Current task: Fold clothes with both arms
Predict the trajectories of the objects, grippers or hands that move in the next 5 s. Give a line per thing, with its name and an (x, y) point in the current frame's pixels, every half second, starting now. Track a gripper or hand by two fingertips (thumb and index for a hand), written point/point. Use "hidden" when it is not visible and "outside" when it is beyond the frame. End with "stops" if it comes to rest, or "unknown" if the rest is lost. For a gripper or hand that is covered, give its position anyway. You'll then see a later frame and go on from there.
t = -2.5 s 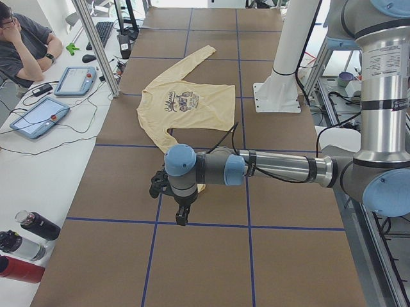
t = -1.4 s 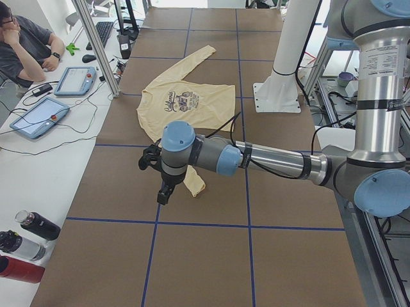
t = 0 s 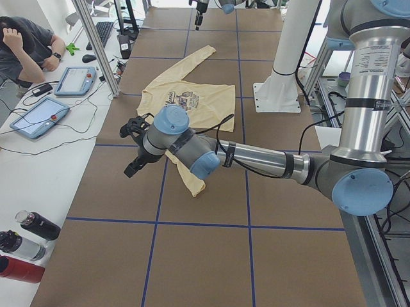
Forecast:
hand on the left: (4, 36)/(6, 29) (3, 37)/(4, 30) (1, 39)/(2, 32) (1, 39)/(2, 33) (0, 40)/(2, 33) (0, 40)/(1, 34) (15, 44)/(18, 40) (44, 52)/(49, 52) (54, 55)/(60, 58) stops
hand on the right: (43, 61)/(43, 68) (43, 61)/(43, 68) (43, 61)/(43, 68) (43, 62)/(43, 69) (42, 62)/(42, 69) (41, 63)/(41, 70) (43, 61)/(43, 68) (47, 57)/(48, 63) stops
robot's right gripper: (197, 30)/(196, 25) (205, 42)/(204, 36) (206, 46)/(205, 41) (207, 46)/(207, 43) (208, 48)/(208, 45) (208, 47)/(208, 46) (207, 45)/(207, 45) (197, 41)/(197, 40) (182, 43)/(182, 43) (165, 52)/(165, 52) (156, 72)/(157, 72)

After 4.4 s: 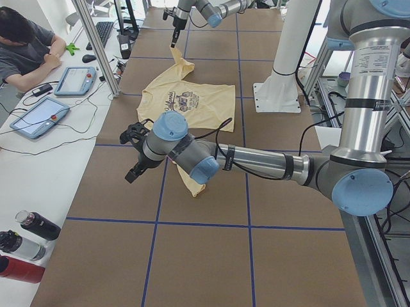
robot's left gripper: (131, 179)/(149, 163) (131, 179)/(148, 164) (131, 180)/(148, 165) (131, 181)/(147, 165) (131, 182)/(148, 166) (132, 182)/(148, 166) (135, 176)/(152, 162) (146, 178)/(159, 163) (161, 184)/(172, 169) (174, 196)/(184, 180) (181, 202)/(190, 187)
robot's right gripper: (169, 49)/(169, 49) (157, 67)/(157, 66) (159, 87)/(159, 87) (160, 100)/(160, 100) (161, 103)/(161, 103) (158, 103)/(162, 98) (158, 92)/(164, 83) (169, 64)/(172, 56) (184, 35)/(183, 28) (191, 26)/(188, 20) (191, 25)/(189, 19)

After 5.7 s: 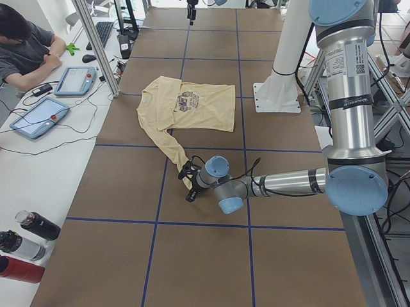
yellow long-sleeve printed shirt: (181, 113) (181, 113) (181, 113) (181, 112) (181, 112) (181, 111) (181, 110) (182, 108) (183, 106) stops
robot's left gripper: (188, 198)/(195, 186) (190, 196)/(196, 187) (191, 196)/(196, 188) (194, 190)/(194, 190) (191, 179)/(191, 179) (171, 145)/(172, 144) (160, 108)/(160, 108) (157, 83)/(157, 82) (164, 68)/(164, 68) stops

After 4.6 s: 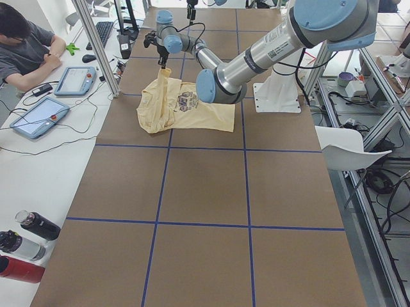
robot's left gripper: (164, 69)/(164, 68) (168, 69)/(168, 68) (168, 68)/(169, 63) (166, 75)/(170, 64) (179, 94)/(185, 83) (191, 112)/(197, 100) (208, 132)/(213, 120) (224, 135)/(227, 122) (229, 130)/(230, 122) (229, 130)/(230, 124) (229, 131)/(230, 126)
robot's right gripper: (191, 25)/(189, 19) (191, 25)/(189, 19) (191, 25)/(188, 19) (190, 28)/(189, 22) (198, 43)/(198, 38) (215, 60)/(215, 54) (225, 68)/(225, 61) stops

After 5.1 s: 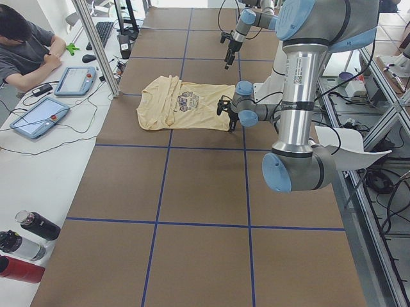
robot's right gripper: (226, 69)/(225, 62) (226, 69)/(225, 62) (226, 69)/(226, 62) (229, 74)/(229, 67) (231, 81)/(231, 76) (231, 84)/(231, 79) (230, 86)/(230, 82) (230, 86)/(230, 83) stops

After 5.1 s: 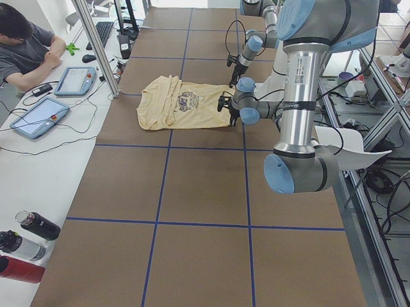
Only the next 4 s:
yellow long-sleeve printed shirt: (184, 104) (184, 104) (184, 104) (184, 104) (185, 104) (185, 103) (185, 102) (196, 99) (206, 96)
hand on the right: (49, 55)/(49, 61) (49, 55)/(49, 61) (49, 54)/(49, 61) (49, 54)/(49, 61) (49, 54)/(49, 61) (49, 54)/(49, 61) (49, 54)/(49, 61) (47, 51)/(49, 57) (45, 47)/(49, 53)
robot's left gripper: (230, 125)/(230, 125) (230, 125)/(230, 125) (230, 125)/(230, 125) (230, 125)/(230, 125) (230, 125)/(230, 125) (230, 124)/(230, 123) (232, 113)/(232, 112) (239, 98)/(239, 98) (251, 88)/(251, 88)
robot's right gripper: (230, 88)/(230, 85) (230, 87)/(230, 86) (230, 87)/(230, 85) (230, 88)/(230, 86) (230, 87)/(230, 87) (229, 85)/(229, 85) (227, 73)/(227, 72) (237, 60)/(237, 60) (252, 50)/(252, 50)

